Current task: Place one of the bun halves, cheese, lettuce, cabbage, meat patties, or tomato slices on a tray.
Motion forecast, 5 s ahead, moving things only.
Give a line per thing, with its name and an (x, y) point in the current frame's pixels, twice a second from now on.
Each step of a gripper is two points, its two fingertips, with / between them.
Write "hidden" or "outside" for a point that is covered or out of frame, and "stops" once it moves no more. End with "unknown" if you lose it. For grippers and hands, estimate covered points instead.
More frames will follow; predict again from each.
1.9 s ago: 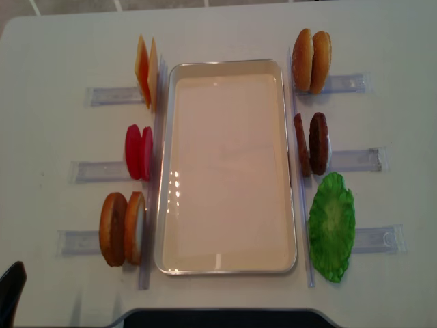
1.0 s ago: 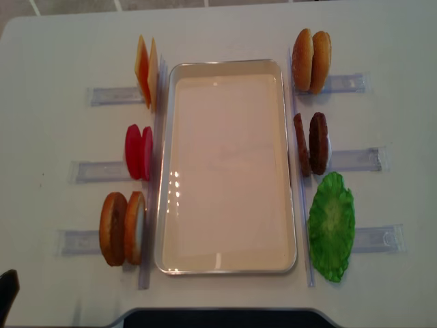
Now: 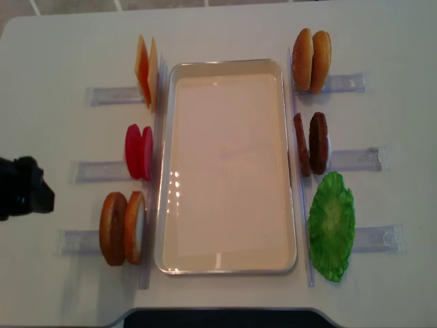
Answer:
black robot gripper: (52, 206)/(4, 217) (58, 187)/(13, 198) (63, 174)/(20, 186) (69, 169)/(28, 187) (83, 162)/(45, 186) (87, 160)/(50, 185) (82, 165)/(43, 185) (91, 169)/(53, 184) (123, 188)/(83, 196) (148, 208)/(105, 214) (154, 218)/(112, 221)

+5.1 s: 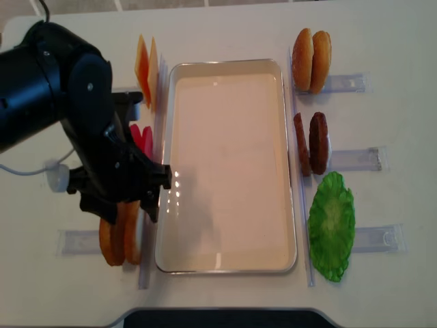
bun half with white cut face: (135, 228) (135, 228) (134, 229) (139, 225) (176, 193) (206, 184) (228, 182) (227, 182) (233, 187) (227, 194) (225, 199)
black robot gripper: (155, 221)/(113, 223) (153, 225)/(118, 225) (149, 229)/(120, 226) (144, 223)/(127, 219) (175, 188)/(165, 192) (204, 182)/(194, 188) (225, 180)/(217, 187) (225, 180)/(217, 187) (230, 186)/(223, 191) (223, 194)/(212, 198) (219, 199)/(190, 200)

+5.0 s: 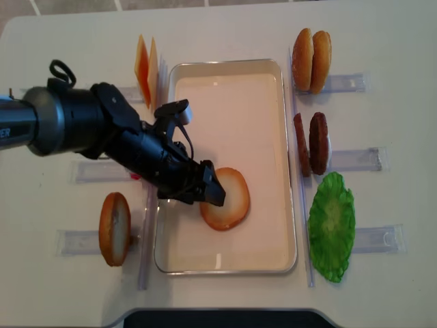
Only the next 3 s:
black robot gripper: (223, 201)/(194, 202) (183, 177)/(148, 175) (125, 169)/(85, 166) (70, 191)/(26, 189) (57, 253)/(36, 271) (34, 258)/(14, 306) (17, 260)/(5, 278)

